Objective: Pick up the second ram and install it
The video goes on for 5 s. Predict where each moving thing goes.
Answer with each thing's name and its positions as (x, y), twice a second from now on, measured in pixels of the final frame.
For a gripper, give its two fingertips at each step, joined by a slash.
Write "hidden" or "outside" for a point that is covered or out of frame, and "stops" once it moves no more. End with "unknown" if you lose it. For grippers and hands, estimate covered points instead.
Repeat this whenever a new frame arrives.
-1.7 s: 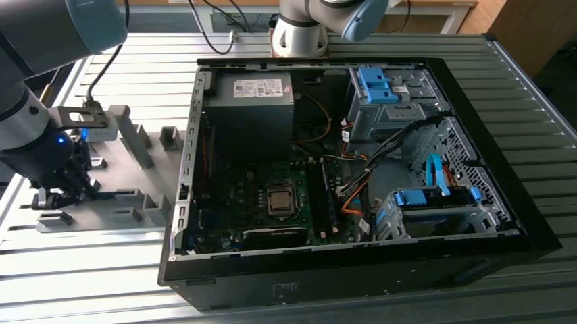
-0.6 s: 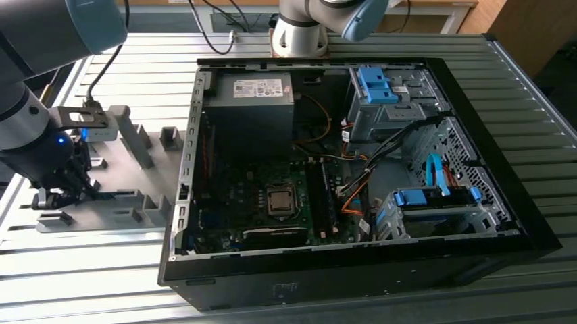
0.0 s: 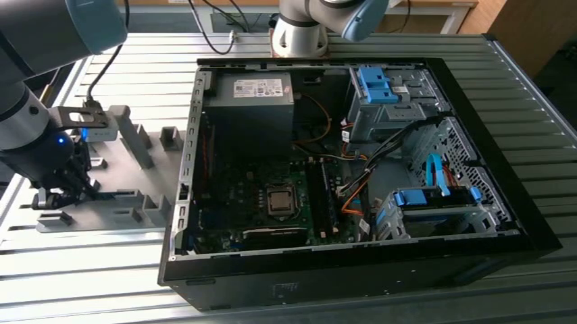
RAM stick: (94, 196) (91, 194) (89, 191) (88, 191) (88, 191) (87, 190) (86, 189) (86, 188) stops
gripper: (92, 200)/(91, 202) (89, 198)/(89, 200) (86, 195)/(85, 197) (86, 195)/(85, 197) (85, 194)/(85, 197) (85, 194)/(84, 196) (84, 193)/(83, 195) stops

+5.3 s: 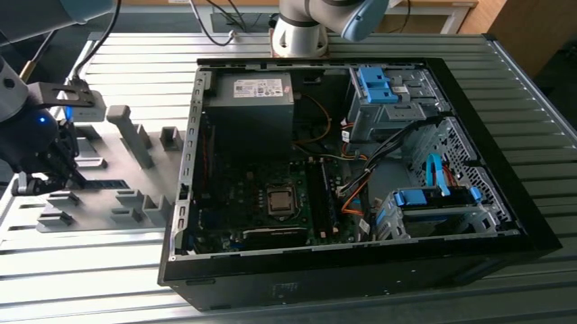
RAM stick: (83, 185) (82, 184) (81, 183) (80, 182) (79, 180) (78, 179) (76, 178) (75, 177) (74, 175) (72, 173) (70, 172)
gripper: (80, 189)/(79, 191) (79, 188)/(78, 191) (79, 188)/(78, 190) (78, 187)/(77, 189) (76, 185)/(75, 187) (75, 184)/(74, 186) (73, 183)/(72, 185) (72, 181)/(71, 183) (70, 180)/(70, 182) stops

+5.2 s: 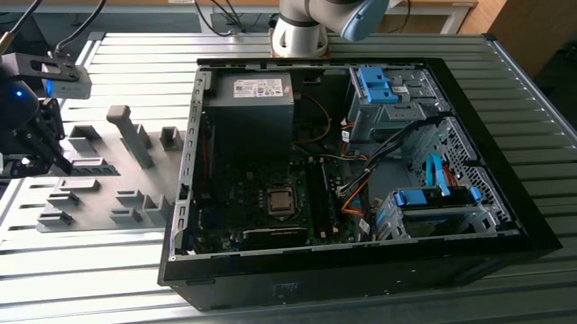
RAM stick: (69, 171) (68, 169) (67, 168) (65, 166) (63, 164) (62, 162) (60, 161) (58, 159) (56, 157) stops
gripper: (67, 176)/(66, 178) (65, 175)/(64, 177) (64, 173)/(63, 175) (62, 171)/(61, 174) (60, 170)/(59, 172) (59, 168)/(58, 170) (57, 166)/(56, 168) (55, 164)/(54, 167) (54, 163)/(53, 165) (52, 161)/(51, 163) (50, 159)/(49, 162)

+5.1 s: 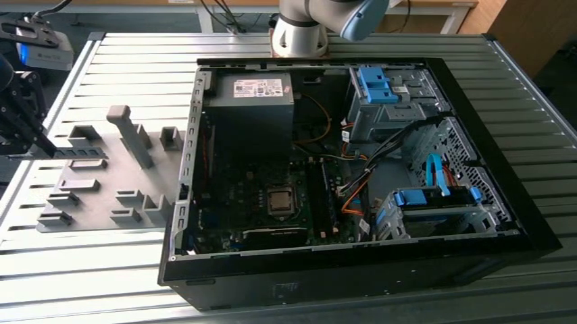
RAM stick: (53, 153) (50, 150) (47, 147) (46, 146) (45, 145) (45, 145) (43, 143) (41, 140) (38, 137) (32, 130) (26, 123)
gripper: (50, 159)/(49, 161) (48, 157)/(47, 159) (45, 154)/(44, 157) (43, 152)/(41, 154) (42, 151)/(41, 153) (42, 151)/(41, 154) (41, 150)/(40, 153) (37, 147)/(36, 149) (33, 143)/(31, 145) (27, 137)/(26, 140) (21, 131)/(19, 133)

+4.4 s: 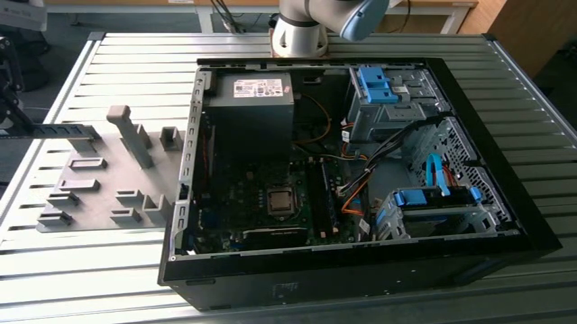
RAM stick: (33, 131) (27, 125) (21, 119) (16, 113) (13, 110) (12, 108) (12, 108) (20, 108) (27, 108) stops
gripper: (29, 138)/(27, 141) (22, 132)/(21, 135) (16, 126)/(14, 129) (9, 120)/(8, 122) (5, 116)/(4, 119) (5, 116)/(4, 118) (6, 116)/(4, 118) (20, 116)/(18, 118) (22, 115)/(21, 118) (25, 115)/(23, 118) (27, 115)/(25, 118)

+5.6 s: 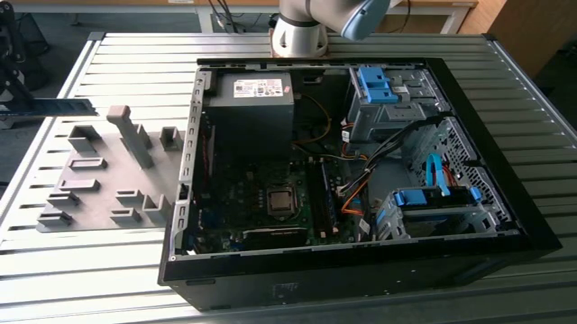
RAM stick: (34, 107) (36, 107) (37, 107) (39, 107) (42, 107) (43, 107) (45, 107) (47, 107) (50, 107) stops
gripper: (29, 115)/(28, 118) (31, 115)/(30, 118) (33, 115)/(32, 117) (35, 115)/(34, 117) (37, 115)/(36, 117) (39, 115)/(38, 117) (41, 115)/(40, 117) (43, 115)/(42, 117) (45, 115)/(44, 117) stops

